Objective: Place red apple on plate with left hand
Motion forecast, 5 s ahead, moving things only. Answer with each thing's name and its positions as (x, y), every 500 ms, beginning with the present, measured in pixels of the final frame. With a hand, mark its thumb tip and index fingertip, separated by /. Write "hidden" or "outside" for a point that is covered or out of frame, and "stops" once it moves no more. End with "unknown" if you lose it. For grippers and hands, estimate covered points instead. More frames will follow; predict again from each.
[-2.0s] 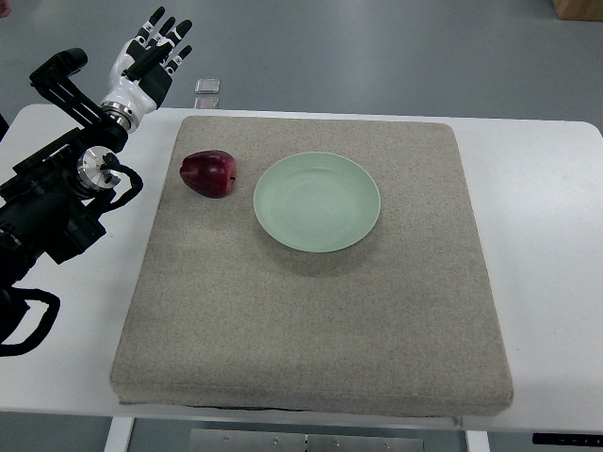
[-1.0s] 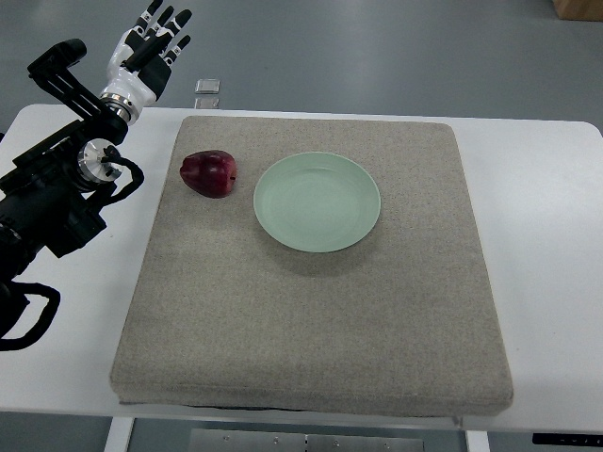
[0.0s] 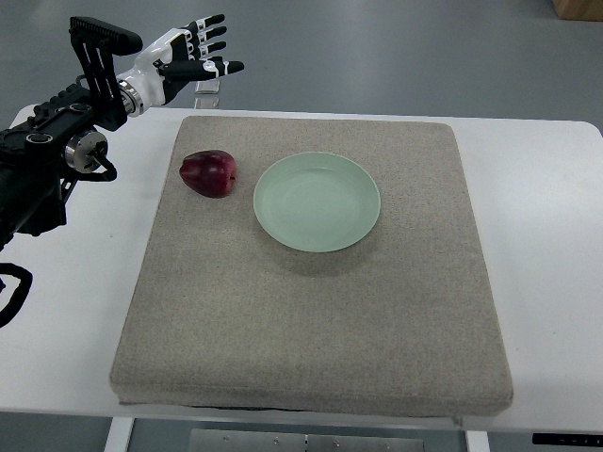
red apple: (209, 173) (209, 173) (209, 173) (209, 173) (209, 173) (209, 173) (209, 173) (212, 166) (265, 160) (302, 177) (305, 183)
black and white robot hand: (241, 66)/(222, 17) (232, 97)/(241, 36) (226, 140)/(258, 81) (220, 176)/(264, 124) (209, 194)/(255, 144) (207, 199)/(252, 152) (207, 199)/(242, 164) (211, 191)/(242, 159) (261, 187)/(296, 152) (295, 205)/(333, 170) (295, 209)/(338, 168)

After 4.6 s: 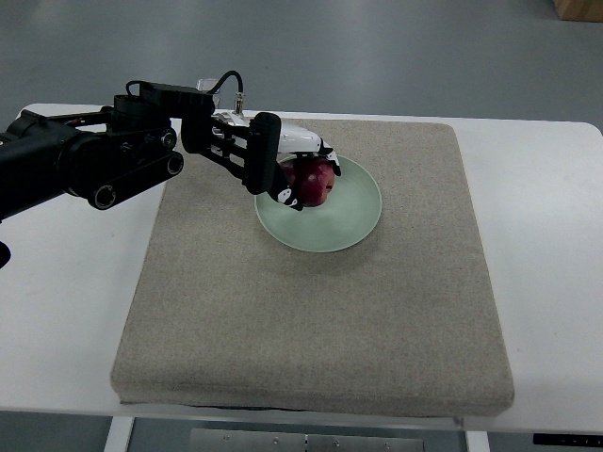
black and white robot hand: (301, 209)/(339, 174) (294, 209)/(338, 166) (288, 209)/(337, 158) (263, 183)/(304, 129) (243, 136)/(262, 75) (230, 81)/(221, 9) (212, 62)/(194, 14) (194, 44)/(167, 18) (198, 36)/(174, 13) (191, 28)/(166, 11) (193, 30)/(168, 14)

